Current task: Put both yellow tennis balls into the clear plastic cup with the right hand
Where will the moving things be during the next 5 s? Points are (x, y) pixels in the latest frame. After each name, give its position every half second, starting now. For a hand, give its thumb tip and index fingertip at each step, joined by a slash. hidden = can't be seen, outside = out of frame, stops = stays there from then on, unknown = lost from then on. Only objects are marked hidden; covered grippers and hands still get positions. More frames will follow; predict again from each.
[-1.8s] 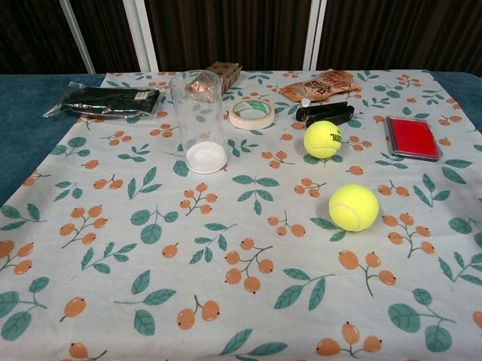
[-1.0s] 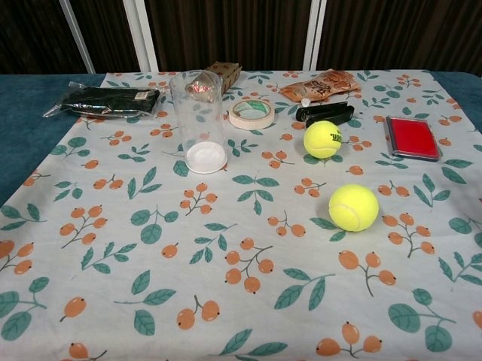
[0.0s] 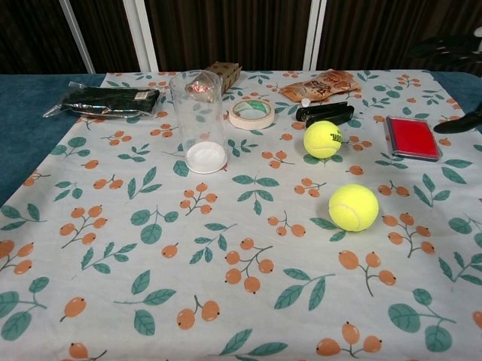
yellow tennis ball with logo: (322, 140) (322, 140) (322, 140) (322, 140) (322, 140) (323, 138) (327, 138) (311, 74) (283, 21) (221, 25) (200, 47)
right robot hand: (435, 129)/(407, 53) (353, 144)/(335, 80) (322, 154)/(309, 97) (314, 155)/(303, 111) (310, 157)/(302, 118) (315, 154)/(307, 125) (318, 154)/(308, 126) (301, 90)/(296, 59) (272, 37)/(272, 4) (209, 41)/(211, 7) (188, 69)/(185, 27)

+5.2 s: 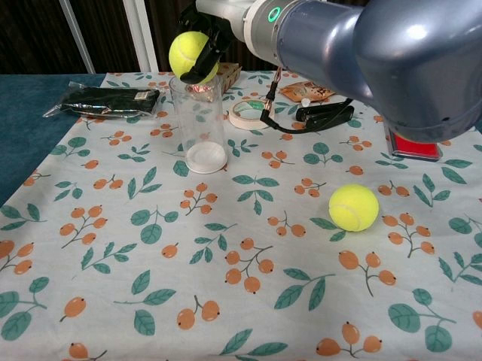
yellow tennis ball with logo: (194, 58) (200, 142) (202, 146) stops
plain yellow tennis ball: (353, 208) (353, 208) (353, 208) (353, 208) (353, 208) (353, 209) (353, 212) (352, 174) (294, 65) (228, 50) (207, 60)
right robot hand: (182, 78)/(178, 36) (182, 93)/(175, 41) (247, 69)/(233, 17) (328, 152)/(293, 95) (361, 213)/(322, 153) (358, 236)/(325, 183) (344, 235)/(324, 203) (340, 195)/(325, 168) (280, 86)/(269, 62) (214, 69)/(209, 34) (189, 79)/(187, 42)

